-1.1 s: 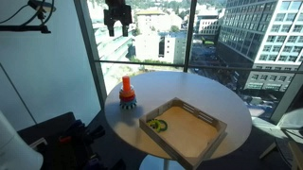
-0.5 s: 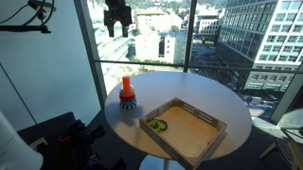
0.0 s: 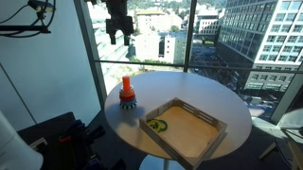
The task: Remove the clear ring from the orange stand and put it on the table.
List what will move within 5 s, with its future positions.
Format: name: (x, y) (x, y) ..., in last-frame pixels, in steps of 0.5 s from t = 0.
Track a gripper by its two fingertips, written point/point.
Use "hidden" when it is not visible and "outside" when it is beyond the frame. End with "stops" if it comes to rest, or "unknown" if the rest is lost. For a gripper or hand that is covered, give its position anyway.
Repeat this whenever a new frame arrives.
gripper: (126, 46)/(114, 45) (127, 59)/(115, 57) (124, 68)/(112, 65) (122, 72)/(111, 67) (121, 78)/(111, 73) (124, 84)/(114, 79) (127, 86)/(117, 82) (128, 89)/(118, 85) (129, 92)/(120, 87) stops

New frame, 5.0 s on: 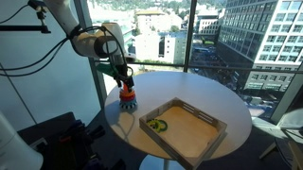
clear ring: (127, 89) (127, 89) (127, 89) (127, 89) (127, 87) (126, 81) (126, 74) (130, 83) (143, 103) (153, 98) (161, 99)
gripper: (130, 92)/(121, 87) (130, 92)/(121, 87) (131, 91)/(122, 86) (132, 91)/(123, 86) (131, 90)/(123, 85) (130, 84)/(122, 80) (130, 77)/(122, 73) (132, 73)/(124, 68) (138, 77)/(131, 71) (138, 81)/(131, 74) (133, 86)/(126, 79)

